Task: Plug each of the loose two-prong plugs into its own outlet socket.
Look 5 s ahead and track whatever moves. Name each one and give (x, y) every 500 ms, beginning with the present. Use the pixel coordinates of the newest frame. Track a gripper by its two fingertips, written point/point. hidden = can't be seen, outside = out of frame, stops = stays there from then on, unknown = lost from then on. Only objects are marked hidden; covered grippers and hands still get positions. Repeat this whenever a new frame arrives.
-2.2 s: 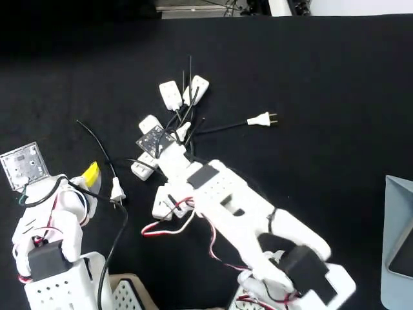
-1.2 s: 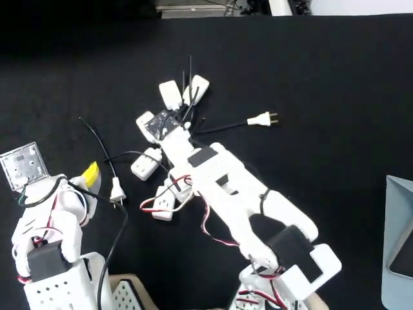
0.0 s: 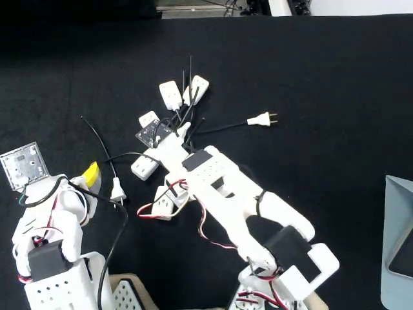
white two-prong plug with black cord: (179, 189) (183, 190) (180, 187) hidden hidden hidden hidden (183, 192) (182, 193) (182, 193) (154, 171)
left gripper: (96, 162)/(76, 178) (96, 162)/(76, 178) (96, 162)/(76, 178) (96, 162)/(76, 178) (96, 162)/(76, 178) (96, 162)/(76, 178) (96, 162)/(76, 178) (97, 164)/(77, 179) (97, 163)/(77, 179) (97, 163)/(77, 178) (105, 145)/(74, 160)
right gripper: (175, 191)/(183, 184) (178, 193)/(185, 185) (176, 190)/(183, 183) (174, 189)/(181, 182) (174, 190)/(181, 183) (174, 191)/(181, 184) (172, 193)/(179, 186) (178, 194)/(186, 187) (178, 194)/(185, 187) (177, 194)/(185, 187) (150, 176)/(158, 168)

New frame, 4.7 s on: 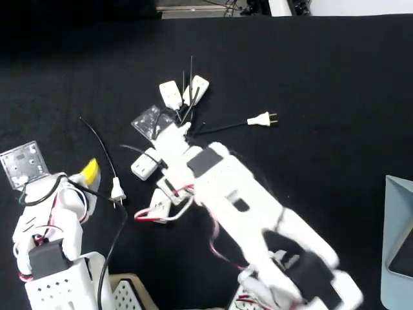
white two-prong plug with black cord: (169, 176) (145, 168) (144, 172) (142, 170) (138, 162) (138, 159) (138, 156) (137, 154) (136, 158) stops
left gripper: (95, 158)/(74, 174) (112, 136)/(74, 150) (139, 135)/(97, 141) (135, 135)/(92, 141) (99, 136)/(61, 154) (99, 137)/(61, 155) (99, 138)/(62, 156) (99, 138)/(62, 156) (99, 138)/(62, 156) (98, 138)/(61, 157) (92, 138)/(56, 158)
right gripper: (165, 180)/(172, 173) (141, 173)/(149, 165) (139, 177)/(148, 168) (137, 176)/(146, 167) (134, 167)/(143, 159) (134, 164)/(143, 156) (134, 161)/(143, 153) (133, 160)/(142, 152) (133, 164)/(141, 155) stops

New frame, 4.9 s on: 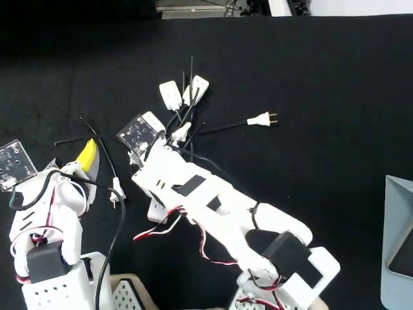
white outlet socket with black cord: (146, 164) (146, 164) hidden hidden hidden hidden hidden (159, 114) (216, 85) (250, 85) (254, 91)
white outlet socket with black cord: (153, 127) (153, 127) (153, 127) (153, 127) (153, 127) (153, 126) (153, 125) hidden (159, 117) stops
left gripper: (92, 138)/(56, 158) (93, 139)/(56, 158) (94, 136)/(55, 154) (63, 136)/(26, 160) (63, 143)/(28, 168) (65, 149)/(32, 174) (68, 153)/(37, 176) (69, 155)/(39, 178) stops
right gripper: (132, 166)/(141, 158) (134, 169)/(143, 161) (137, 169)/(145, 161) (141, 170)/(149, 162) (144, 169)/(152, 161) (146, 167)/(153, 159) (139, 154)/(148, 146) (154, 123)/(164, 115) (209, 91)/(220, 87) (245, 87)/(256, 85) (250, 87)/(261, 85)

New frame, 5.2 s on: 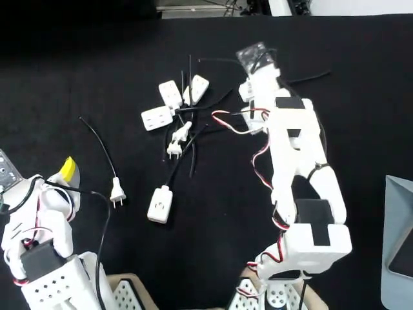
white two-prong plug with black cord: hidden hidden (251, 121) (236, 145) hidden hidden hidden hidden hidden hidden hidden
right gripper: (248, 86)/(259, 84) (245, 87)/(256, 84) (246, 98)/(261, 95) (236, 129)/(253, 125) (225, 143)/(241, 137) (214, 157)/(229, 149) (210, 165)/(225, 157) (210, 169)/(225, 161) (212, 174)/(226, 165) (213, 183)/(227, 175) (214, 192)/(227, 184)

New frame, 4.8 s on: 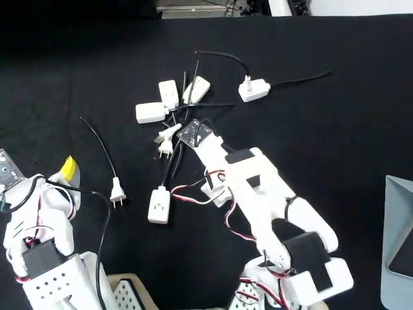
right gripper: (214, 191)/(228, 183) (213, 194)/(226, 186) (211, 198)/(225, 189) (213, 197)/(226, 188) (211, 198)/(224, 189) (211, 203)/(224, 194) (214, 203)/(227, 194) (217, 200)/(230, 191) (215, 201)/(227, 192) stops

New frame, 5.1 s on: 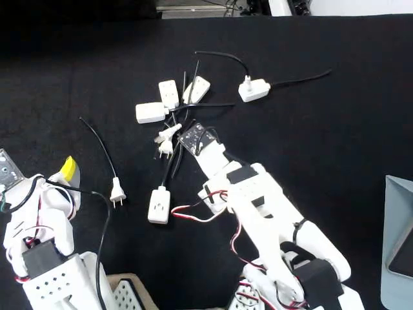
white two-prong plug with black cord: hidden hidden hidden (219, 202) (219, 202) (221, 200) (207, 186) (178, 173) (183, 169) (205, 194) (209, 211)
left gripper: (70, 156)/(40, 178) (70, 156)/(40, 178) (70, 156)/(40, 178) (70, 156)/(40, 178) (70, 156)/(40, 178) (74, 155)/(44, 176) (101, 148)/(65, 163) (126, 142)/(86, 151) (127, 149)/(87, 158) (114, 148)/(74, 161) (116, 148)/(76, 161)
right gripper: (214, 203)/(226, 194) (214, 203)/(225, 195) (214, 203)/(223, 195) (214, 203)/(222, 196) (214, 203)/(222, 196) (215, 203)/(223, 195) (198, 189)/(208, 180) (169, 172)/(180, 163) (174, 167)/(184, 159) (199, 196)/(208, 189) (204, 212)/(212, 205)

